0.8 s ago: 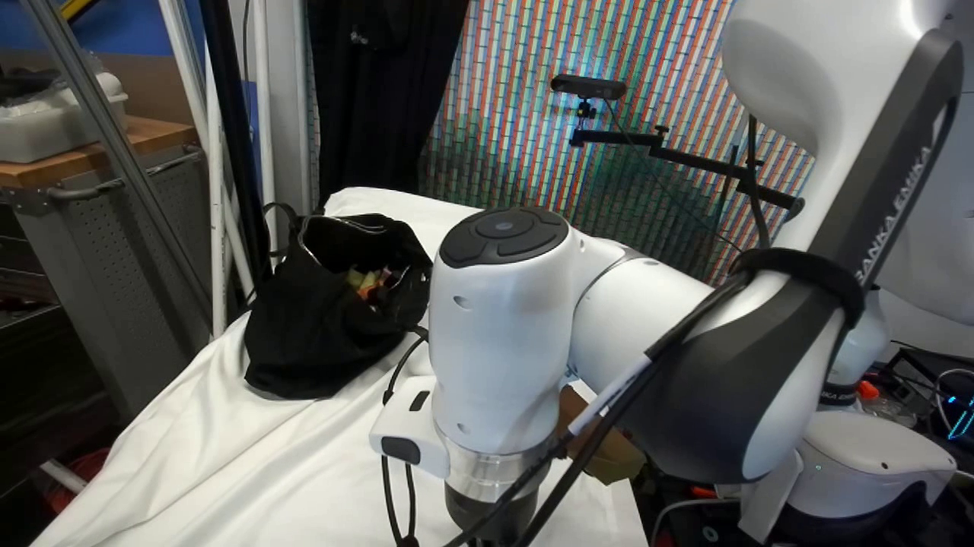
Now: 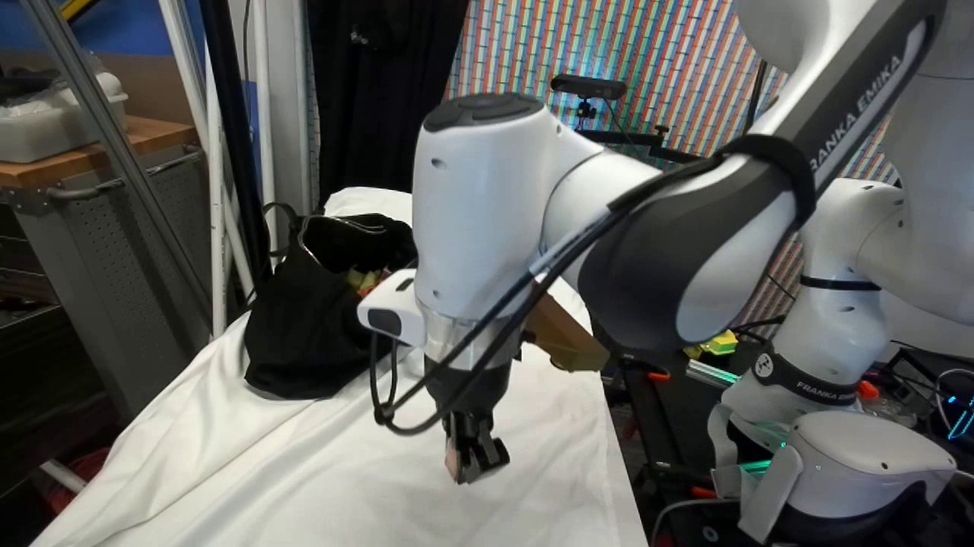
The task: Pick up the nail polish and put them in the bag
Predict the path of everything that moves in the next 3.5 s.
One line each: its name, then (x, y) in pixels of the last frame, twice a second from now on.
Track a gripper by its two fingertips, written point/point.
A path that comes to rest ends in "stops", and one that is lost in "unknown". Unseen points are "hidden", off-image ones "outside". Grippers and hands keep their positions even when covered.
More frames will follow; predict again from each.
pink nail polish bottle: (453, 460) (405, 338) (374, 286) hidden hidden hidden hidden hidden
gripper: (453, 447)/(466, 477) (407, 324)/(411, 349) (370, 249)/(367, 271) (343, 233)/(335, 252) (340, 224)/(323, 257) (365, 218)/(349, 261) (455, 220)/(452, 263) (537, 212)/(546, 258)

